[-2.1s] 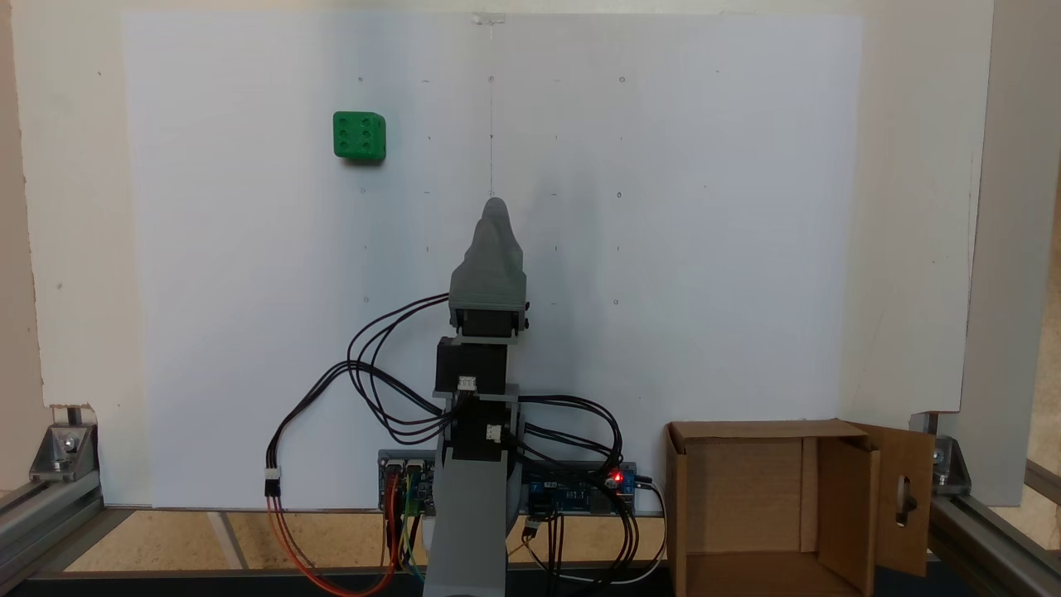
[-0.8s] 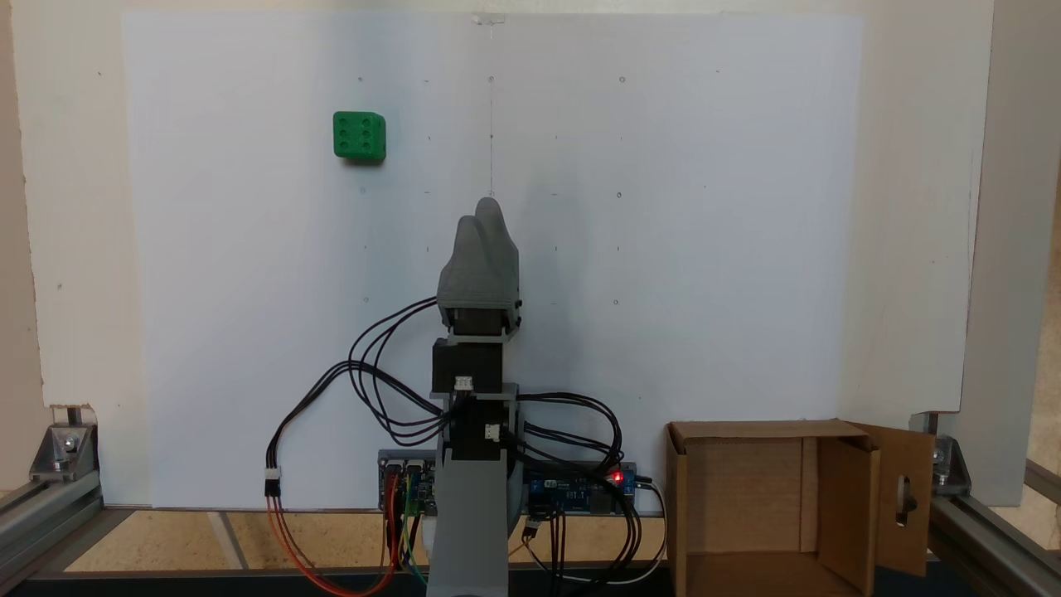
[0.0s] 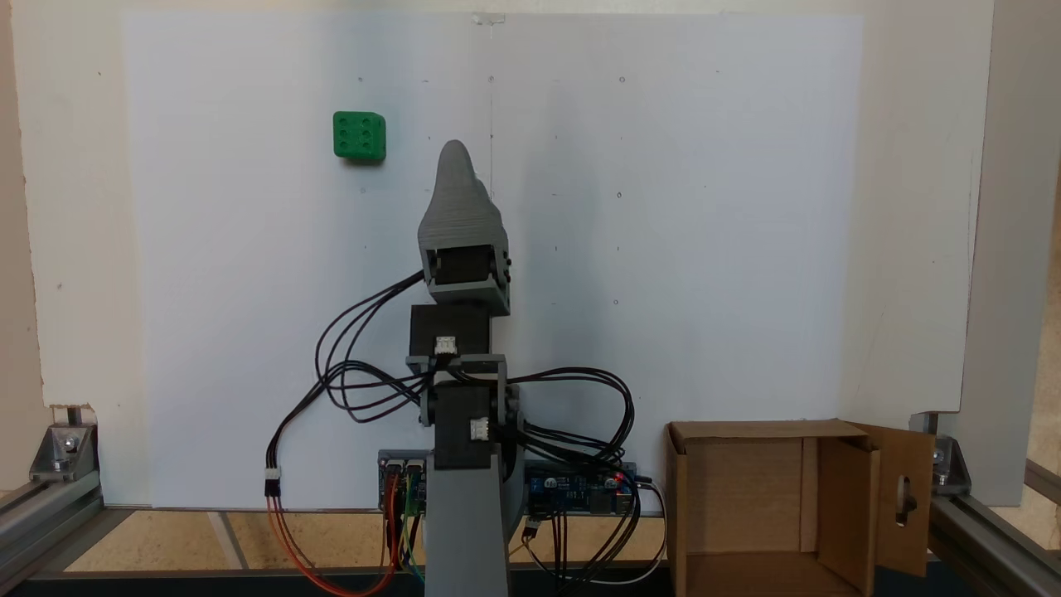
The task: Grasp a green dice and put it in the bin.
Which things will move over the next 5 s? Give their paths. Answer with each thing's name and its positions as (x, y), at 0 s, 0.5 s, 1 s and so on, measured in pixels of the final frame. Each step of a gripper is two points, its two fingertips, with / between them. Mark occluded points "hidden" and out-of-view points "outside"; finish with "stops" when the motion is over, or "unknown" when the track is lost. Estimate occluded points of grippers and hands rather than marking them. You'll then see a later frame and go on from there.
gripper: (449, 144)/(467, 176) (396, 122)/(399, 194) (363, 117)/(360, 196) (341, 79)/(333, 160) (351, 73)/(342, 150) (355, 65)/(345, 140) (334, 77)/(330, 151) (336, 82)/(332, 155) (348, 89)/(342, 160) (351, 82)/(346, 152) (362, 82)/(354, 151)

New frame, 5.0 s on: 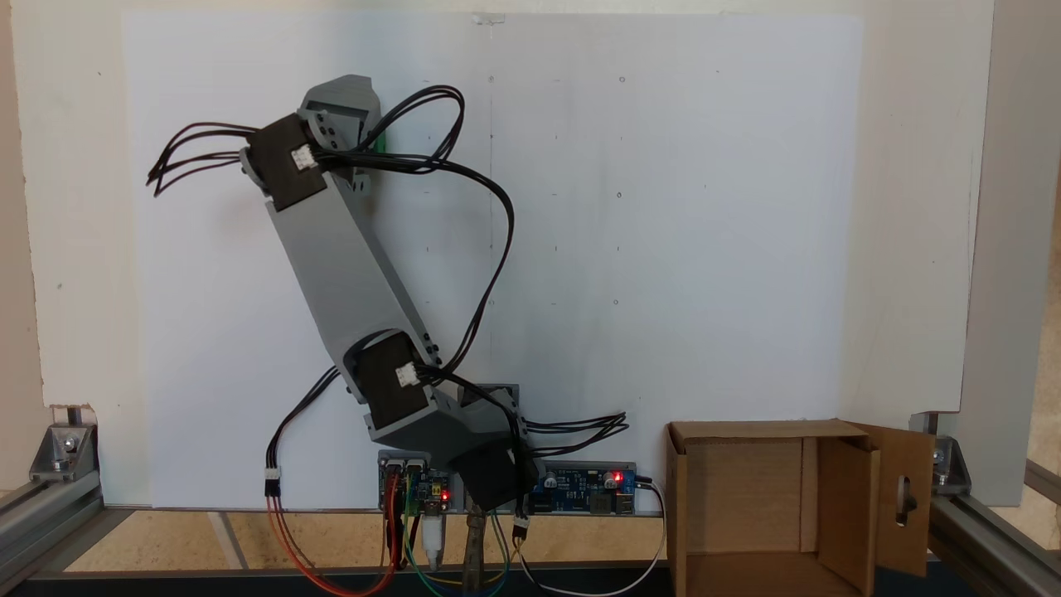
green dice: (360, 136) hidden hidden hidden hidden hidden hidden (697, 302) (777, 491) (789, 491) hidden
gripper: (362, 82)/(354, 151) (369, 87)/(361, 153) (370, 87)/(362, 150) (371, 102)/(364, 151) (375, 117)/(370, 149) (360, 157)/(355, 193) (469, 126)/(450, 159) (770, 286)/(731, 301) (822, 506)/(783, 504) (864, 544)/(789, 534) (877, 335)/(786, 345)

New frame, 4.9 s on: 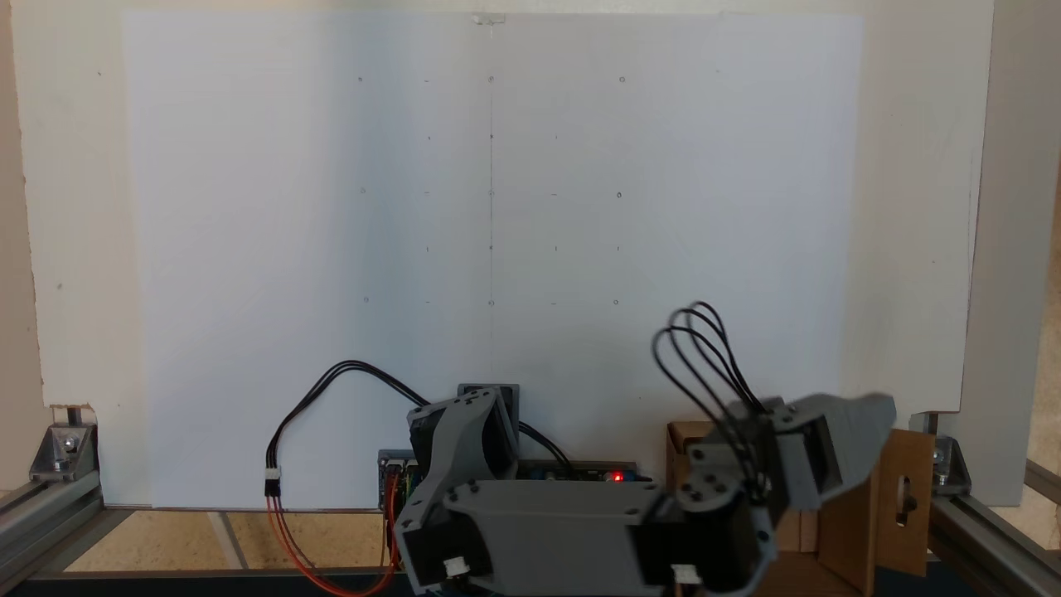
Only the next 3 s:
gripper: (912, 404)/(818, 404) (553, 140)/(530, 200) (483, 152)/(479, 197) (529, 178)/(517, 210) (501, 194)/(497, 199) (476, 269)/(474, 234) (482, 282)/(481, 241)

